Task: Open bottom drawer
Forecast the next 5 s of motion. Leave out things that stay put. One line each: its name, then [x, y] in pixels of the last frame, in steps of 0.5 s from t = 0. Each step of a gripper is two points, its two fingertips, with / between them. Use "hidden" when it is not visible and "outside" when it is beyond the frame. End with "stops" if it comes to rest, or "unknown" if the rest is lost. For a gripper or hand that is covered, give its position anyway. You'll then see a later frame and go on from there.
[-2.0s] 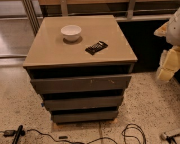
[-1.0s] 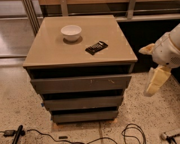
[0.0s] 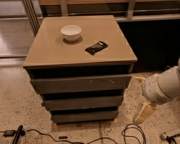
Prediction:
robot gripper: [133, 78]/[135, 123] [127, 87]/[129, 130] [120, 96]/[123, 136] [117, 102]/[118, 140] [113, 105]/[113, 143] [109, 101]/[109, 137] [109, 101]/[109, 136] [112, 102]/[111, 135] [114, 104]/[113, 136] [112, 106]/[112, 135] [109, 106]/[110, 134]

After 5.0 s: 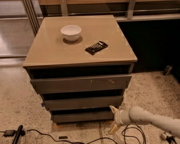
robot gripper: [109, 106]/[110, 134] [109, 107]/[109, 134] [109, 109]/[109, 135] [109, 110]/[108, 135] [109, 111]/[108, 135] [107, 109]/[106, 132] [106, 108]/[104, 129] [105, 108]/[102, 128] [104, 108]/[101, 127] [102, 110]/[100, 121] [102, 111]/[100, 119]

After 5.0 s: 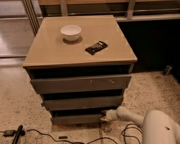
gray drawer: [85, 117] [84, 118] [85, 118] [85, 119] [85, 120] [85, 120] [85, 120] [85, 121] [85, 123] stops
robot gripper: [102, 111]/[100, 119] [101, 113]/[100, 120] [102, 115]/[101, 122] [102, 116]/[101, 123] [103, 118]/[102, 124] [103, 118]/[102, 126] [104, 117]/[102, 130] [104, 120]/[103, 128] [105, 123]/[103, 129] [105, 125]/[104, 131] [105, 124]/[104, 131]

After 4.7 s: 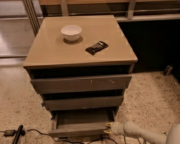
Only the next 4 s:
gray drawer: [85, 123] [85, 123] [85, 123] [85, 124] [85, 126] [85, 128] stops
robot gripper: [105, 125]/[104, 131] [105, 124]/[104, 131] [106, 120]/[104, 135] [107, 123]/[105, 132] [108, 129]/[106, 136] [109, 133]/[108, 140] [110, 134]/[108, 140] [110, 132]/[109, 142] [113, 124]/[111, 143]

